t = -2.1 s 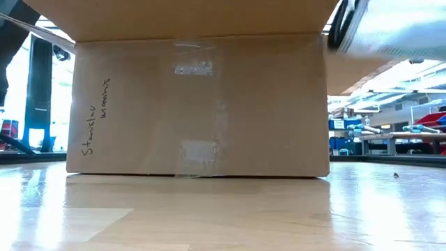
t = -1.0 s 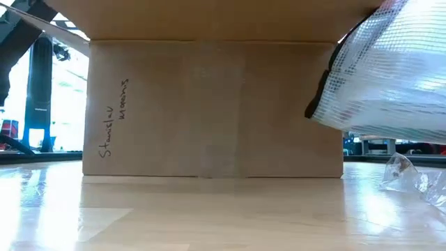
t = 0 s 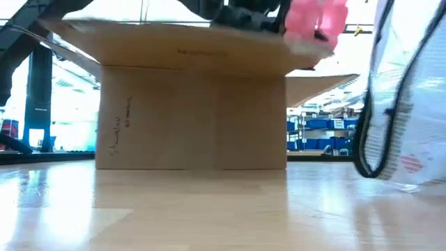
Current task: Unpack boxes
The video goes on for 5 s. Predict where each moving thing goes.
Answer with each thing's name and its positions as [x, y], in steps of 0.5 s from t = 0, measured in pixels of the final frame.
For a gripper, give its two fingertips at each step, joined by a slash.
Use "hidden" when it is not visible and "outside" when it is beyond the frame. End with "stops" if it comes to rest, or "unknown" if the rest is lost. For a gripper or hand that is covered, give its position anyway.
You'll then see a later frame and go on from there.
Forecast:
cardboard box: [193, 99] [195, 98] [197, 97] [197, 100] [196, 106] [195, 112] [200, 101] [200, 106] [202, 98] stops
mesh zipper pouch: [411, 91] [417, 83] [423, 76] [417, 79] [404, 88] [390, 98] [397, 94] [394, 98] [381, 101] [381, 104] [380, 118]
pink bubble wrap: [316, 24] [321, 19] [326, 13] [326, 23] [324, 44] [322, 64] [399, 42] [408, 70] [408, 125] [410, 125] [405, 127]
clear plastic bag: [422, 176] hidden hidden hidden hidden [418, 171] [362, 178] [376, 168] [418, 172] stops
left gripper: [328, 39]/[317, 29] [330, 37]/[321, 26] [333, 36]/[326, 22] [324, 45]/[323, 32] [305, 61]/[315, 49] [287, 78]/[307, 67] [359, 66]/[373, 54] [366, 72]/[379, 56] [338, 49]/[362, 31] outside [227, 63]/[240, 63]

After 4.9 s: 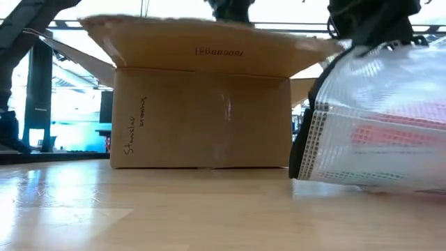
cardboard box: [202, 98] [203, 95] [206, 95] [207, 94] [207, 94] [208, 93] [211, 93] [212, 93] [212, 93] [212, 93] [218, 93]
mesh zipper pouch: [379, 117] [381, 121] [384, 120] [385, 120] [385, 120] [387, 120] [390, 120] [392, 120] stops
pink bubble wrap: [404, 126] [409, 130] [414, 129] [415, 129] [416, 129] [418, 129] [421, 128] [423, 129] stops
clear plastic bag: [418, 176] [418, 169] [420, 169] [421, 169] [421, 169] [423, 170] [427, 171] [429, 173] [429, 174] stops
left gripper: [233, 52]/[244, 52] [202, 105]/[223, 105] [202, 119]/[223, 119] [201, 121]/[222, 121] [199, 119]/[220, 119] outside outside outside outside [216, 122]/[233, 122] [221, 122]/[236, 122]
right gripper: [358, 57]/[353, 52] [360, 77]/[354, 70] [365, 74]/[359, 67] [367, 72]/[362, 65] [369, 71]/[364, 65] [375, 71]/[370, 64] [384, 70]/[378, 63] [390, 70]/[384, 63] [391, 70]/[385, 63] stops

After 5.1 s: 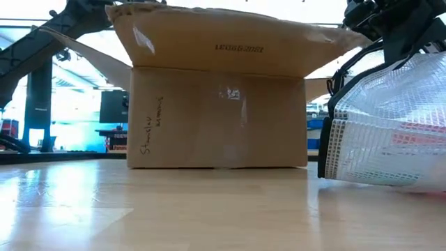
cardboard box: [220, 93] [217, 92] [237, 91] [240, 91] [240, 90] [240, 90] [240, 90] [240, 90] [240, 90] [242, 90] [239, 92]
mesh zipper pouch: [395, 119] [395, 119] [395, 119] [395, 119] [395, 120] [403, 116] [392, 148] [392, 149] stops
pink bubble wrap: [425, 130] [425, 130] [425, 130] [425, 130] [425, 130] [443, 130] hidden hidden hidden hidden hidden
left gripper: [223, 122]/[237, 122] [217, 123]/[231, 123] [240, 125]/[251, 125] [244, 125]/[254, 125] [240, 122]/[247, 122] [233, 98]/[240, 98] [230, 35]/[237, 35] outside outside outside [194, 30]/[201, 30]
right gripper: [394, 70]/[387, 63] [390, 71]/[384, 64] [390, 72]/[384, 66] [391, 72]/[385, 66] [395, 75]/[389, 68] [442, 47]/[435, 40] outside outside outside [276, 58]/[284, 62] [263, 100]/[273, 104]

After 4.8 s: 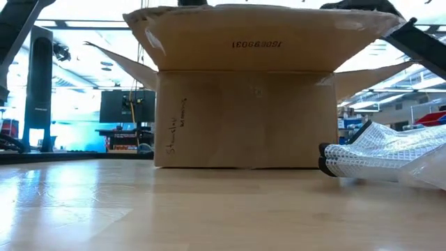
cardboard box: [248, 91] [224, 94] [233, 93] [243, 93] [253, 95] [262, 97] [261, 96] [252, 95] [238, 95] [217, 96] [220, 94]
left gripper: [193, 27]/[200, 27] [195, 36]/[202, 36] [196, 31]/[203, 31] [196, 29]/[202, 29] [194, 29]/[201, 29] stops
right gripper: [268, 98]/[279, 101] [254, 105]/[265, 108] [259, 97]/[270, 101] [263, 96]/[273, 100] [265, 100]/[276, 103] [267, 103]/[278, 107] [266, 104]/[277, 107] [263, 102]/[274, 106] [253, 101]/[263, 105] [233, 99]/[244, 103] [237, 98]/[247, 101]

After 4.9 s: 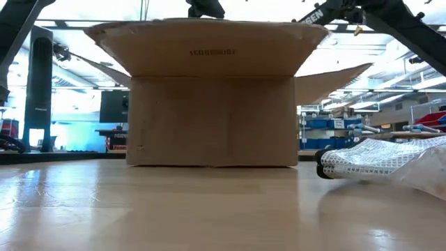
cardboard box: [213, 96] [247, 87] [206, 96] [226, 91] [247, 87] [257, 88] [259, 94] stops
left gripper: [192, 28]/[199, 28] [193, 28]/[200, 28] [193, 28]/[200, 28] [193, 27]/[200, 27] [193, 27]/[200, 27] [191, 24]/[197, 24] [188, 19]/[193, 20] [177, 6]/[182, 8] [173, 3]/[178, 4] [169, 1]/[174, 1] [166, 1]/[171, 1]
right gripper: [230, 98]/[240, 101] [265, 98]/[275, 101] [237, 105]/[247, 108] [251, 100]/[262, 104] [266, 96]/[276, 99] [271, 87]/[281, 91] [269, 76]/[279, 80] [268, 45]/[286, 49] outside outside outside

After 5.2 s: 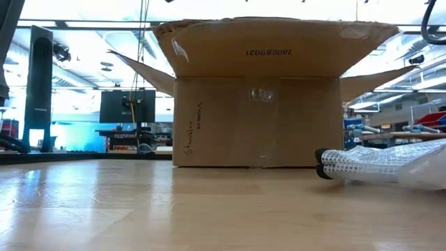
cardboard box: [260, 96] [260, 96] [257, 97] [260, 89] [265, 74] [272, 70] [278, 67] [278, 48] [276, 41] [271, 36] [265, 38]
left gripper: [166, 1]/[171, 1] [157, 38]/[180, 40] [149, 69]/[171, 76] [162, 71]/[179, 77] [188, 55]/[199, 55] [206, 48]/[213, 44] [202, 40]/[210, 35] [190, 20]/[198, 17] [186, 18]/[195, 15] [175, 17]/[183, 14] [164, 17]/[172, 14]

